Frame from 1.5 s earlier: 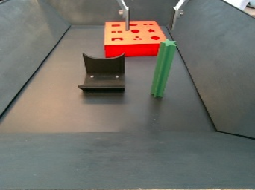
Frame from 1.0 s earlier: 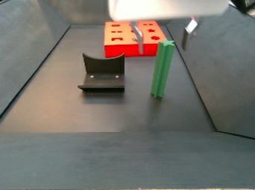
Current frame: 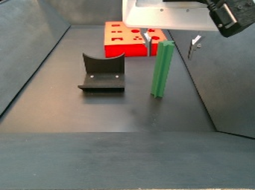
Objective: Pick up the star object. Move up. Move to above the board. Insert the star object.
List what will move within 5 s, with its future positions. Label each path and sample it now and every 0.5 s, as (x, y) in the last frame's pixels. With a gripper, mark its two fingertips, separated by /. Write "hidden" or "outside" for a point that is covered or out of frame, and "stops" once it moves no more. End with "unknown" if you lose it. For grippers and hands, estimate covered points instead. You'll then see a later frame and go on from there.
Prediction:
green star-shaped peg: (163, 69) (165, 68) (168, 68) (170, 66) (176, 56) (196, 33) (231, 11) (192, 4) (162, 2) hidden hidden
gripper: (151, 55)/(186, 58) (163, 59)/(179, 61) (163, 59)/(180, 61) (164, 57)/(180, 59) (166, 45)/(183, 47) (188, 20)/(209, 21) outside outside outside outside outside

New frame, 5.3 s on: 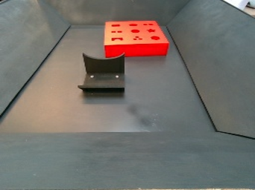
green star-shaped peg: hidden (144, 1) (149, 2) (152, 4) (152, 6) (153, 8) (152, 9) (153, 10) (153, 11) (152, 12) (151, 13)
gripper: outside outside outside outside outside outside outside outside outside outside (147, 0)/(157, 1)

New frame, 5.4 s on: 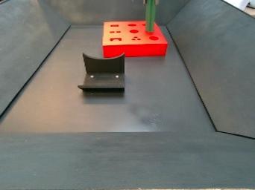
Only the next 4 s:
green star-shaped peg: (151, 15) (150, 20) (149, 22) (148, 23) (148, 23) (149, 23) stops
gripper: (146, 3)/(155, 3) (145, 10)/(154, 11) (144, 12)/(153, 13) (144, 13)/(153, 14) (144, 14)/(153, 14) (144, 14)/(153, 15) (144, 14)/(153, 15) stops

